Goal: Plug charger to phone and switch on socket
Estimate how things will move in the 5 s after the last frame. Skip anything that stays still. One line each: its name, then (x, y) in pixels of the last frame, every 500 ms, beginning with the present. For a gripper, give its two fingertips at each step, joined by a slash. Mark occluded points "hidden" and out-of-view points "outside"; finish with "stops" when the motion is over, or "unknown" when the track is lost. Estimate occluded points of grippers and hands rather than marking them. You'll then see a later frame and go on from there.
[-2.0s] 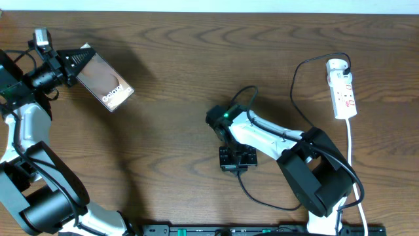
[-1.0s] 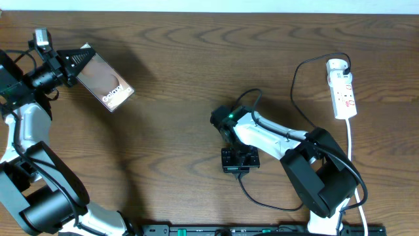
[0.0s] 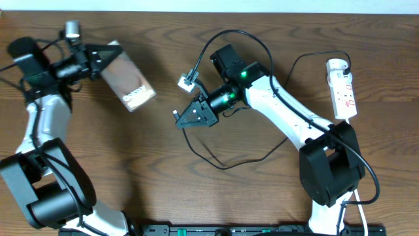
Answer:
Galaxy smartphone: (126, 76) (143, 77) (149, 77) (149, 77) (149, 77) (151, 77) (152, 77) (153, 77) (153, 76) (151, 74) (151, 73)
black charger cable: (283, 140) (281, 140) (278, 138) (275, 138) stops
robot's left gripper: (125, 49)/(125, 49) (145, 49)/(145, 49) (150, 50)/(150, 49) (150, 50)/(150, 49) (150, 50)/(150, 49) (153, 50)/(153, 50) (153, 50)/(153, 50) (156, 50)/(156, 50) (157, 50)/(157, 50) (153, 47)/(153, 47) (153, 47)/(153, 47)
robot's right gripper: (177, 125)/(177, 125) (174, 128)/(174, 128) (171, 128)/(171, 128) (170, 129)/(170, 129) (167, 124)/(167, 124) (168, 123)/(168, 123) (170, 121)/(170, 121) (170, 121)/(170, 121) (170, 120)/(170, 120) (167, 115)/(167, 115) (167, 115)/(167, 115)

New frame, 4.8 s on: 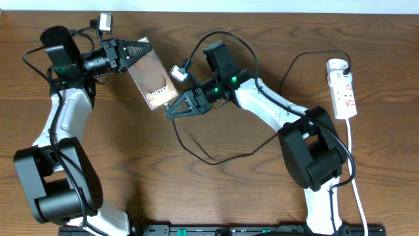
Galaxy smartphone: (151, 73) (151, 73) (152, 73) (153, 72) (154, 72) (157, 77) (136, 82) (135, 105) (153, 124) (159, 129) (161, 131)
black charger cable: (274, 136) (275, 135) (276, 135) (276, 135) (276, 135) (278, 136) (272, 132) (275, 134) (283, 140) (286, 143) (289, 145)
robot's left gripper: (153, 47)/(153, 47) (153, 47)/(153, 47) (153, 47)/(153, 47) (154, 47)/(154, 47) (155, 47)/(155, 46) (167, 54)/(167, 53) (131, 50)/(131, 50) (132, 94)/(132, 93) (155, 113)/(156, 112) (155, 115)/(159, 110) (151, 123)/(160, 109)
robot's right gripper: (167, 115)/(167, 115) (167, 114)/(167, 114) (169, 112)/(169, 112) (170, 111)/(170, 111) (172, 110)/(172, 110) (175, 108)/(171, 102) (175, 104)/(177, 100) (191, 98)/(209, 97) (193, 98)/(212, 96) stops

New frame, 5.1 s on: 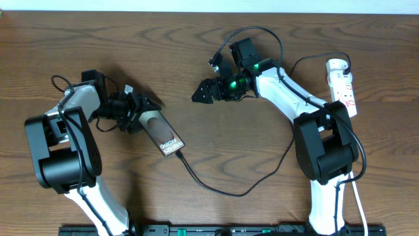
robot's left gripper: (149, 125)/(160, 110) (139, 132)/(152, 115) (108, 114)/(130, 97) (99, 108)/(126, 90) stops
robot's right gripper: (194, 98)/(214, 97) (194, 98)/(214, 97) (206, 94)/(229, 96) (276, 58)/(304, 66) (370, 61)/(404, 74) (340, 78)/(362, 82) (331, 79)/(353, 82) (328, 77)/(351, 81) (325, 79)/(348, 84) (325, 78)/(347, 84) (326, 80)/(349, 87)

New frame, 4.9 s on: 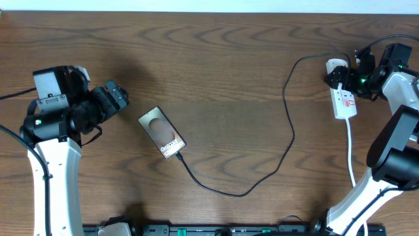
robot's left gripper: (100, 111)/(127, 92) (100, 111)/(127, 93) (100, 112)/(127, 93) (100, 112)/(127, 93) (100, 112)/(127, 93) (100, 112)/(127, 93) (100, 114)/(127, 95) (100, 114)/(128, 95) (100, 116)/(128, 97) (106, 107)/(140, 99) (106, 131)/(142, 129)
robot's right gripper: (326, 80)/(349, 87) (327, 79)/(350, 87) (326, 78)/(350, 85) (326, 79)/(349, 86) (325, 78)/(347, 85) (325, 79)/(347, 86) (324, 83)/(346, 94) (363, 57)/(392, 76) stops

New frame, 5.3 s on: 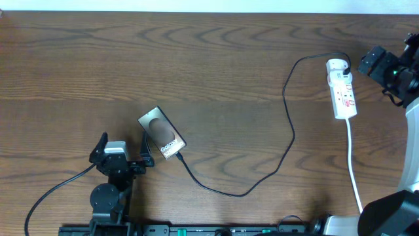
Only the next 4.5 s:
robot's right gripper: (363, 58)/(393, 78) (363, 58)/(393, 78) (363, 58)/(393, 78) (368, 46)/(400, 65) (309, 76)/(349, 71) (298, 126)/(335, 122) (300, 135)/(336, 132) stops

